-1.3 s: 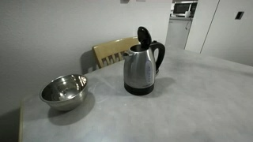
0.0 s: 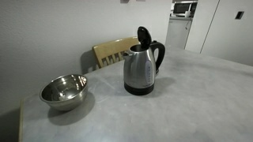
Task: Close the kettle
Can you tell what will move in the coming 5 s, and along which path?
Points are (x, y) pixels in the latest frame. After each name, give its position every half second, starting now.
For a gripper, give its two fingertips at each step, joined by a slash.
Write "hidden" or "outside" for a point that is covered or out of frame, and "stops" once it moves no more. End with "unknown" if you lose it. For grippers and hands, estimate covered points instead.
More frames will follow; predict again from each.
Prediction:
gripper: outside outside outside outside (208, 0)/outside (199, 9)/(179, 8) (198, 18)/(179, 19) (198, 20)/(179, 22) (182, 22)/(165, 23) (172, 32)/(165, 32) (155, 37)/(155, 37)

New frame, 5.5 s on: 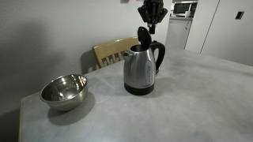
gripper: (152, 34)/(152, 34) (150, 32)/(149, 32) (151, 30)/(151, 30) (151, 32)/(151, 32) (150, 37)/(150, 37) (148, 39)/(148, 39) (147, 39)/(147, 39) stops

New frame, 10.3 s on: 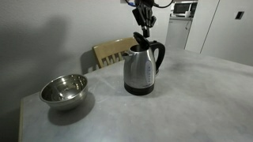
gripper: (146, 38)/(146, 38) (146, 38)/(146, 38) (147, 38)/(146, 38) (147, 38)/(146, 38) (147, 38)/(146, 38) (147, 38)/(146, 38) (145, 37)/(145, 37) (145, 38)/(145, 38) (141, 43)/(141, 43) (141, 45)/(141, 45) (146, 46)/(146, 46)

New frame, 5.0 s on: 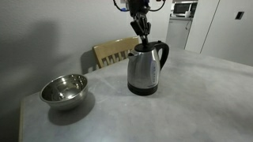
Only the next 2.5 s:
stainless steel electric kettle: (145, 68) (153, 69) stops
gripper: (146, 46)/(146, 46) (157, 47)/(157, 47) (156, 46)/(156, 46) (149, 33)/(149, 33) (148, 29)/(146, 31) (149, 25)/(142, 30)

